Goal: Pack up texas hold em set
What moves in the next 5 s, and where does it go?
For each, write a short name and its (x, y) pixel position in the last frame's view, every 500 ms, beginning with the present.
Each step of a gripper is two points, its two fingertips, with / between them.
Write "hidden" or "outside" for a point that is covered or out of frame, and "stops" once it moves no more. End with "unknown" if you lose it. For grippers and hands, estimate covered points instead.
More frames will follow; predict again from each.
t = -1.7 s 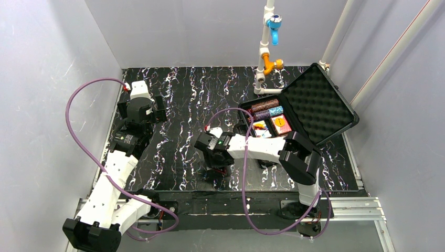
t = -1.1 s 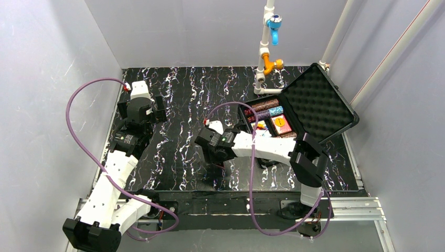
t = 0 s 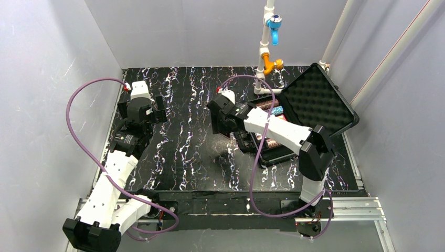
triangular all-in marker: (226, 134) (242, 125) (258, 116) (263, 115) (264, 118) (274, 122) (279, 121) stops
right gripper: (219, 133)/(230, 135) (235, 123)/(247, 125) (252, 113)/(263, 116) (257, 112)/(268, 114) (258, 114)/(269, 117) (268, 118)/(279, 121) (273, 118)/(284, 120) stops

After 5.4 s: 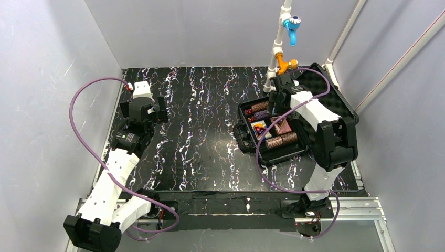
black poker set case: (296, 115) (296, 115) (296, 115) (296, 115) (296, 115) (296, 115) (296, 115) (296, 116) (286, 120) (267, 126) (252, 129)
triangular all-in marker: (280, 123) (280, 123) hidden hidden (280, 123) (280, 123) (280, 123) (280, 123) (271, 126) (252, 132) (237, 134)
right gripper: (270, 115)/(287, 119) (268, 112)/(285, 116) (252, 129)/(266, 134) (244, 142)/(255, 147) (247, 151)/(257, 155) (247, 151)/(257, 155) (248, 150)/(256, 153) (248, 150)/(254, 152) (235, 154)/(242, 156) (213, 162)/(220, 164) (201, 165)/(209, 168)

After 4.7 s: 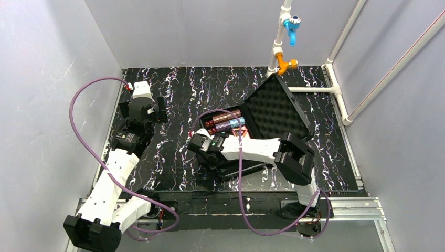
black poker set case: (256, 129) (249, 129) (246, 129) (246, 129) (246, 129) (246, 129) (245, 129) (242, 129) (238, 130) (232, 132) (228, 135)
triangular all-in marker: (241, 134) (234, 134) hidden hidden (232, 134) stops
left gripper: (123, 104)/(161, 98) (123, 104)/(161, 98) (123, 104)/(161, 98) (124, 104)/(161, 98) (124, 104)/(162, 98) (125, 104)/(163, 98) (126, 104)/(163, 98) (142, 106)/(175, 102) (190, 121)/(206, 116) (229, 132)/(232, 127) (229, 134)/(233, 129)
right gripper: (204, 165)/(211, 168) (199, 165)/(207, 169) (189, 155)/(202, 159) (251, 118)/(259, 122) (293, 95)/(299, 99) (293, 106)/(296, 109) (289, 105)/(292, 109) (284, 106)/(287, 109) (275, 109)/(277, 112) (263, 112)/(266, 116) (251, 115)/(254, 118)

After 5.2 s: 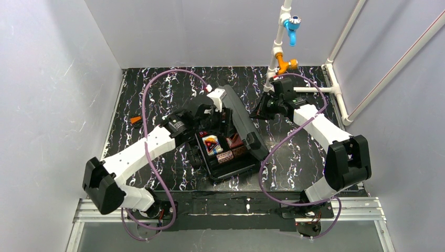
left gripper: (227, 135)/(230, 130) (211, 150)/(214, 146) (200, 157)/(203, 151) (187, 159)/(190, 152) (177, 165)/(181, 160) (179, 167)/(182, 162) (181, 165)/(184, 161) (179, 164)/(182, 160) (177, 162)/(180, 159) (181, 159)/(183, 155) (181, 155)/(183, 152)
right gripper: (250, 116)/(253, 118) (242, 118)/(245, 120) (233, 123)/(236, 125) (228, 130)/(231, 132) (214, 135)/(217, 137) (208, 138)/(212, 140) stops

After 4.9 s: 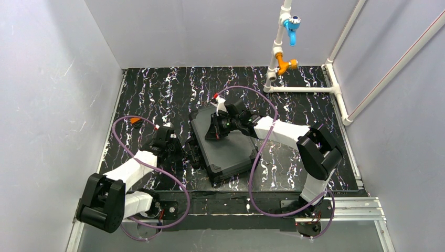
left gripper: (181, 156)/(183, 152) (183, 153)/(185, 150) (185, 151)/(187, 147) (186, 150)/(188, 146) (187, 149)/(189, 145) (188, 149)/(190, 146) (188, 151)/(190, 147) (190, 152)/(192, 148) (192, 150)/(194, 147) (193, 149)/(195, 146) (188, 150)/(190, 146)

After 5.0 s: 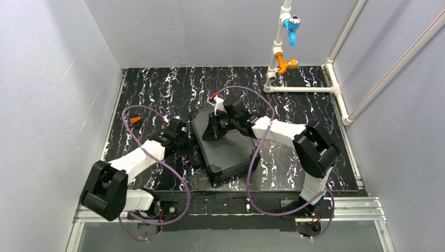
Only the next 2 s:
left gripper: (188, 150)/(191, 146) (184, 150)/(186, 146) (166, 153)/(176, 148) (155, 156)/(170, 152) (150, 162)/(165, 158)
right gripper: (203, 137)/(207, 139) (207, 139)/(211, 141) (218, 124)/(229, 133) (229, 116)/(242, 130) (246, 117)/(255, 134)

